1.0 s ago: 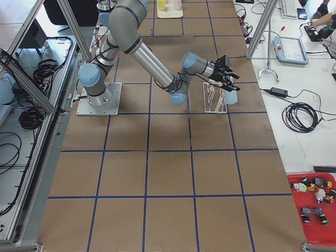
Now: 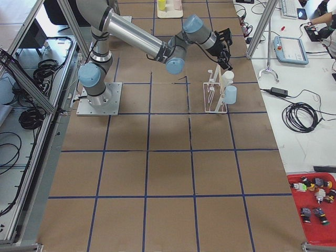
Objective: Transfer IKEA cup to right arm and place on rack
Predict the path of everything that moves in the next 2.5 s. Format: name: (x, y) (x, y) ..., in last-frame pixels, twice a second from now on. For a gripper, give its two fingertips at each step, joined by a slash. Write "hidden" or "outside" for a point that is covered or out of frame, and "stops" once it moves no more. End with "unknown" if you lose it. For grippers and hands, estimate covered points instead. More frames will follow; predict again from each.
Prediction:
robot's right gripper: (231, 58)/(232, 70) (207, 45)/(209, 57) (187, 38)/(188, 49) (180, 34)/(180, 45) (178, 34)/(178, 44) (181, 34)/(181, 44)

